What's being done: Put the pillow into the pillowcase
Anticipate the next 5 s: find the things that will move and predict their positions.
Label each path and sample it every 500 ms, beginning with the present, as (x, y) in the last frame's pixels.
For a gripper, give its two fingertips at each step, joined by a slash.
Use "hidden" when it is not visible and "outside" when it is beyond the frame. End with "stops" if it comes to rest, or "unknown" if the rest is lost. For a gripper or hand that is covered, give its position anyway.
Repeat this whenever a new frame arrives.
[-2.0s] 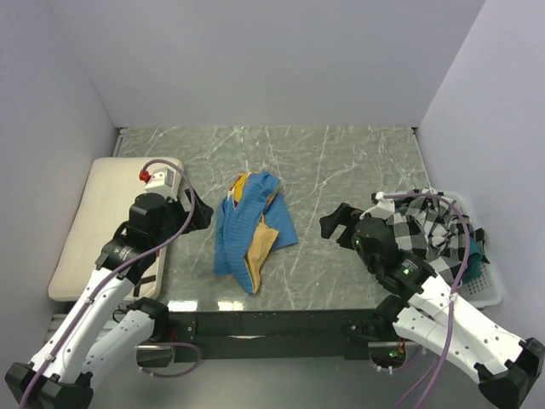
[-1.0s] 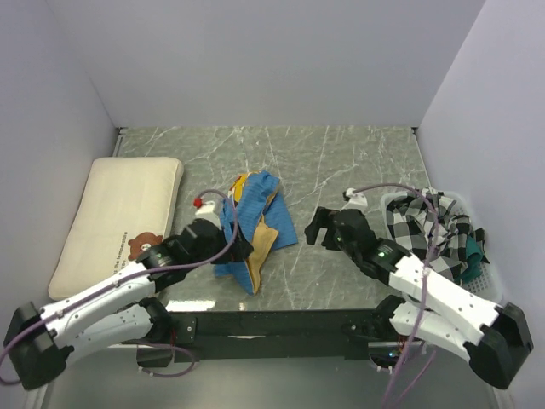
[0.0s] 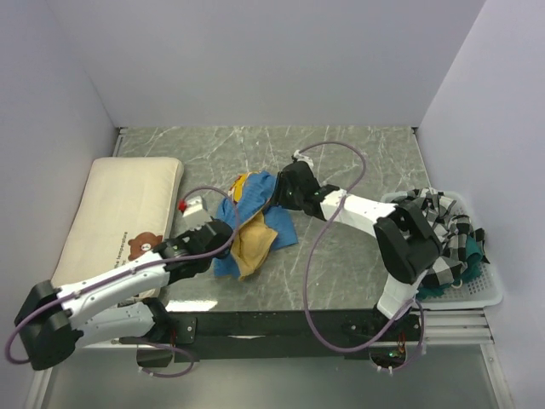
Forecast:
blue and yellow pillowcase: (253, 224) (250, 222) (248, 197) (258, 103) (268, 144) (300, 156) (291, 196) (288, 206) (286, 206) (285, 205) (273, 204)
robot's left gripper: (221, 238)/(221, 238) (210, 220)/(210, 220) (180, 163)/(180, 163) (178, 75)/(178, 75) (200, 114)/(200, 114) (207, 120)/(207, 120) (220, 172)/(221, 171) (207, 159)/(227, 146) (267, 231)/(293, 233) (272, 240)/(272, 240) (250, 239)/(250, 239)
robot's right gripper: (271, 200)/(284, 202) (260, 191)/(266, 192) (281, 152)/(281, 152) (340, 53)/(340, 53) (344, 102)/(344, 102) (383, 76)/(383, 76) (300, 109)/(321, 114) (323, 121)/(350, 128) (326, 170)/(350, 179) (332, 162)/(353, 174) (332, 170)/(341, 176)

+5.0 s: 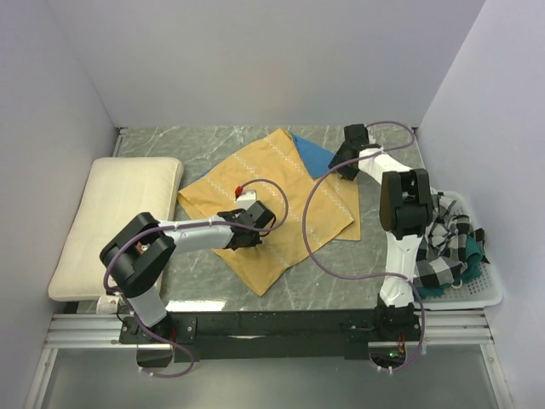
cream pillow with bear print: (118, 227) (118, 227) (118, 227) (118, 227) (118, 227) (118, 227) (118, 227) (118, 227) (118, 227) (121, 225) (137, 228)
blue and yellow pillowcase: (273, 204) (273, 204) (278, 197) (301, 184) (300, 188) stops
robot's left gripper: (249, 239)/(249, 239) (254, 235)/(254, 235) (263, 239)/(263, 239) (293, 225)/(295, 225) (236, 190)/(263, 180) (126, 194)/(144, 170) (143, 189)/(143, 189) (158, 176)/(174, 167) (156, 200)/(180, 193) (170, 188)/(170, 188) (181, 189)/(181, 189)
robot's right gripper: (332, 170)/(342, 177) (335, 166)/(335, 166) (350, 131)/(350, 131) (364, 101)/(373, 107) (336, 108)/(359, 119) (279, 188)/(304, 188) (276, 196)/(301, 193) (267, 199)/(292, 195) (265, 198)/(290, 194) (260, 196)/(284, 190) (249, 214)/(268, 202)

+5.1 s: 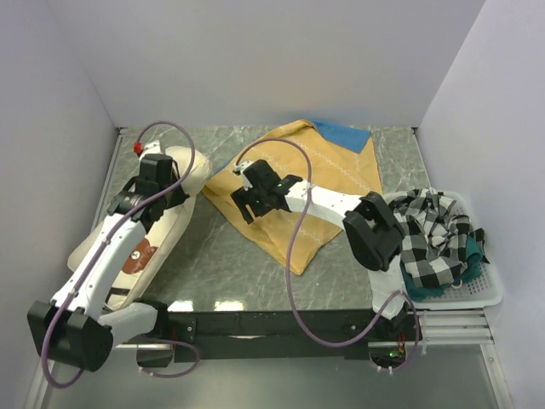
cream pillow with bear print: (141, 229) (146, 232) (148, 233) (150, 236) (155, 242) (163, 244) (166, 243) (169, 243) (172, 243) (178, 241) (180, 242)
robot's left gripper: (182, 192)/(182, 192) (184, 197)/(184, 197) (186, 201)/(186, 201) (188, 206)/(188, 206) (198, 220)/(198, 220) (208, 229)/(208, 229) (206, 226)/(206, 226) (209, 232)/(209, 232) (211, 229)/(211, 229) (221, 224)/(221, 224) (221, 232)/(221, 232)
robot's right gripper: (245, 218)/(263, 206) (243, 207)/(255, 199) (249, 217)/(262, 207) (247, 208)/(254, 203) (254, 197)/(254, 197) (260, 180)/(260, 180) (260, 174)/(260, 174) (260, 171)/(260, 171) stops

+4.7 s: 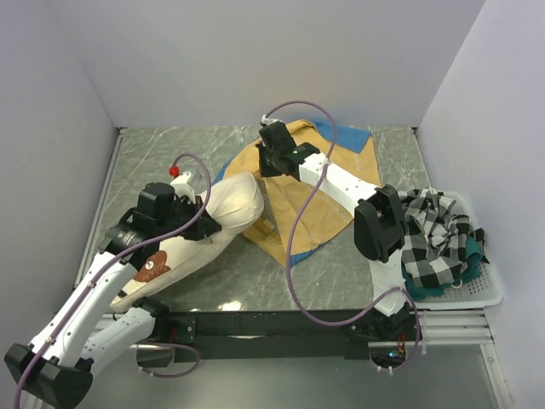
cream pillow with bear print: (179, 241) (180, 242) (185, 240) (201, 233) (202, 228) (205, 223) (209, 220) stops
robot's left gripper: (220, 227)/(220, 227) (220, 234)/(220, 234) (227, 223)/(227, 223) (249, 224)/(249, 224) (253, 229)/(253, 229) (253, 228)/(253, 228) (258, 225)/(262, 225) (236, 229)/(251, 226) (185, 253)/(209, 236) (155, 267)/(174, 241) (192, 237)/(192, 237)
robot's right gripper: (263, 172)/(263, 172) (264, 169)/(264, 169) (268, 166)/(268, 166) (271, 168)/(271, 168) (275, 182)/(275, 182) (271, 184)/(271, 184) (252, 173)/(255, 172) (283, 204)/(300, 201) (293, 223)/(310, 220) (298, 217)/(298, 217) (286, 219)/(286, 219)

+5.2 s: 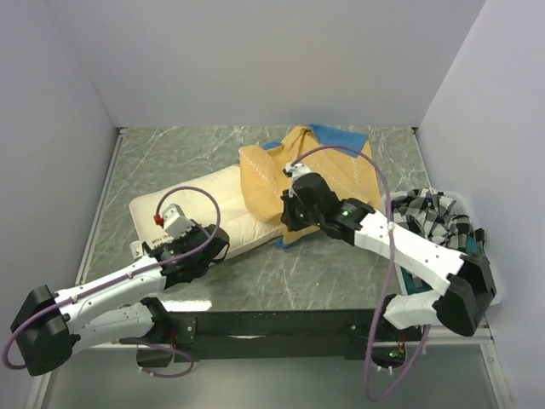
cream pillow with bear print: (211, 220) (211, 220) (211, 220) (214, 219) (228, 215) (255, 218) (251, 220) (244, 221) (233, 222) (225, 226) (223, 228)
blue and yellow pillowcase: (310, 181) (308, 186) (308, 187) (311, 187) (318, 185) (336, 186) (336, 187) (330, 191) (312, 200) (302, 205) (301, 206)
robot's left gripper: (208, 233)/(208, 233) (190, 240)/(210, 217) (131, 249)/(142, 219) (153, 241)/(158, 231) (174, 229)/(174, 229) (203, 234)/(203, 234) (198, 237)/(198, 237) (193, 239)/(193, 239) (189, 239)/(189, 239) (168, 228)/(168, 228) (167, 230)/(167, 230)
robot's right gripper: (282, 220)/(282, 220) (273, 236)/(284, 231) (218, 194)/(240, 183) (243, 176)/(265, 168) (251, 177)/(252, 176) (224, 172)/(226, 171) (269, 174)/(288, 168) (278, 178)/(278, 178) (227, 175)/(227, 175) (267, 194)/(294, 188) (293, 273)/(319, 269)

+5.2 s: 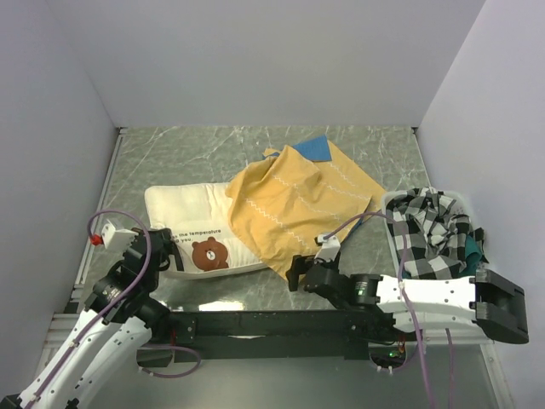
cream pillow with bear print: (223, 228) (221, 226) (222, 221) (230, 207) (223, 198) (223, 197) (224, 196) (224, 194) (220, 188) (215, 184) (216, 182)
blue and yellow pillowcase: (301, 206) (302, 207) (304, 200) (299, 171) (290, 166) (291, 166) (293, 168) (294, 164) (289, 163) (280, 163) (272, 162)
robot's left gripper: (167, 230)/(167, 230) (168, 226)/(168, 226) (172, 205)/(172, 205) (178, 210)/(195, 195) (185, 192)/(215, 182) (212, 184)/(212, 184) (215, 179)/(215, 179) (216, 179)/(216, 179) (206, 169)/(206, 169) (194, 160)/(194, 160) (211, 157)/(211, 157)
robot's right gripper: (287, 273)/(313, 269) (293, 273)/(293, 273) (238, 218)/(238, 218) (227, 144)/(227, 144) (214, 154)/(214, 154) (217, 150)/(219, 150) (248, 149)/(275, 142) (249, 172)/(272, 164) (255, 140)/(255, 140) (215, 192)/(215, 192) (214, 149)/(214, 149)

